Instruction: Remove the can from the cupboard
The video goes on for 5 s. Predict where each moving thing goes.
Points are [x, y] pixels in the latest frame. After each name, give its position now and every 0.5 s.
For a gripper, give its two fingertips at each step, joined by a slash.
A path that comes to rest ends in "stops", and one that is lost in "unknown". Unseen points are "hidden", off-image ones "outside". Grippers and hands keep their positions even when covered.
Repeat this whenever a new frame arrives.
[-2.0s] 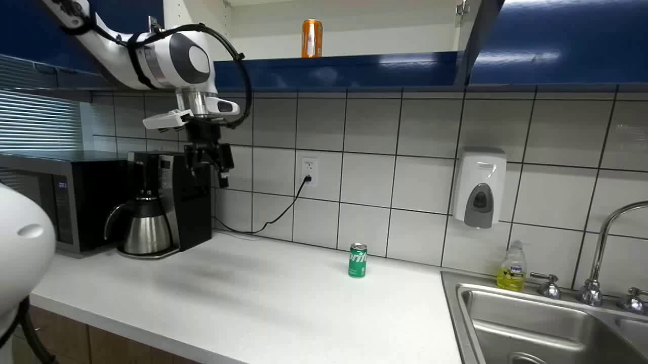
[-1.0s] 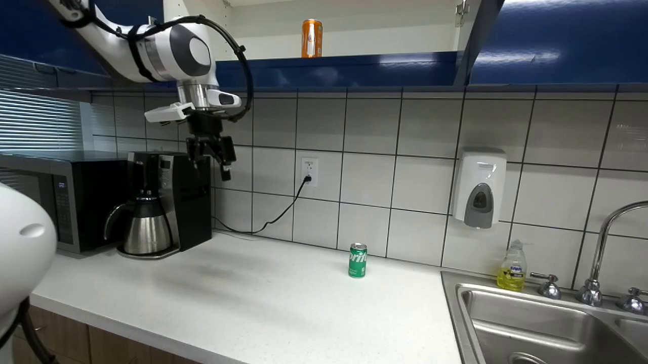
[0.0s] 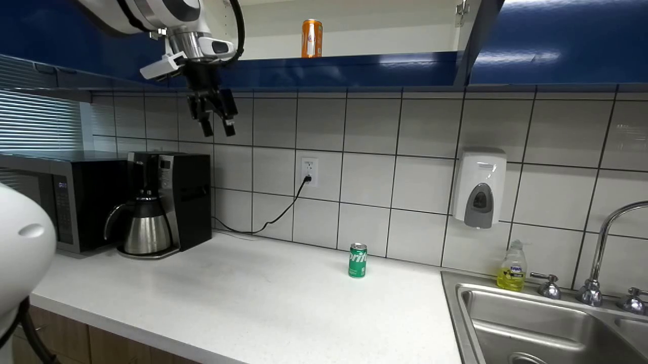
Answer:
gripper: [232, 135]/[210, 136] [240, 107]/[219, 110] [248, 83]/[229, 88] [256, 66]/[237, 73] [269, 56]/[250, 64] [281, 50]/[262, 57] [292, 43]/[274, 51] [301, 44]/[283, 52] [307, 40]/[290, 49] [315, 38]/[297, 47] [318, 34]/[300, 42]

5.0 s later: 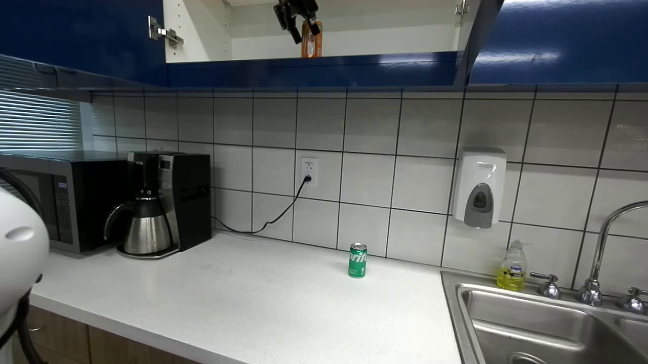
orange soda can: [312, 39] [312, 39] [312, 39] [312, 39] [312, 39] [311, 40] [307, 40] [296, 40] [283, 40] [278, 33] [271, 20]
gripper: [318, 34]/[300, 42] [319, 35]/[301, 43] [319, 37]/[301, 44] [318, 36]/[301, 44] [319, 38]/[301, 44] [319, 42]/[305, 48] [318, 44]/[306, 49] [305, 45]/[294, 49] [290, 43]/[279, 46] [285, 33]/[274, 37] [279, 17]/[268, 22]

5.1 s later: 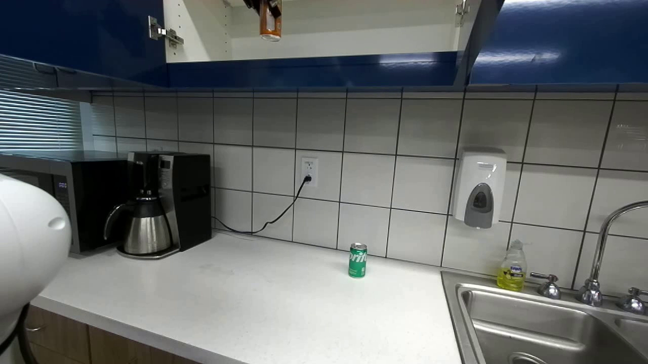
orange soda can: [270, 18] [263, 24] [251, 34] [244, 58] [243, 89] [242, 119] [244, 142] [246, 163] [245, 178] [244, 195] [244, 214]
gripper: [279, 16]/[267, 21] [273, 23]/[261, 29] [261, 31]/[249, 38] [246, 61]/[234, 65] [250, 100]/[237, 103] [250, 121]/[237, 123] [253, 145]/[240, 146] [254, 164]/[241, 164] [254, 178]/[241, 177] [253, 195]/[240, 194] [253, 212]/[240, 211]

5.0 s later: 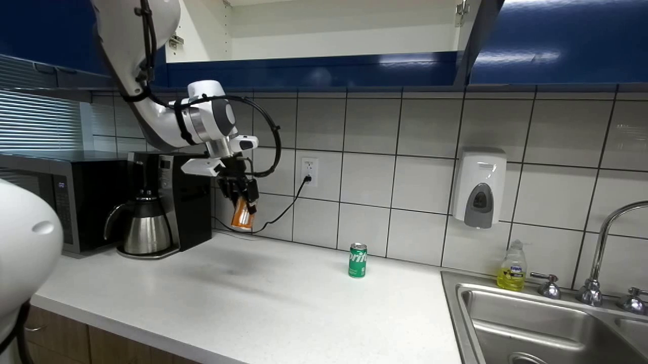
orange soda can: [244, 214] [247, 230] [249, 248] [250, 263] stops
gripper: [253, 212]/[240, 211] [256, 231]/[243, 228] [259, 251]/[246, 248] [258, 264]/[245, 260] [260, 263]/[247, 259] [260, 261]/[247, 257] [262, 264]/[244, 259] [263, 260]/[243, 255] [259, 240]/[239, 234] [250, 220]/[229, 216] [238, 205]/[215, 203]

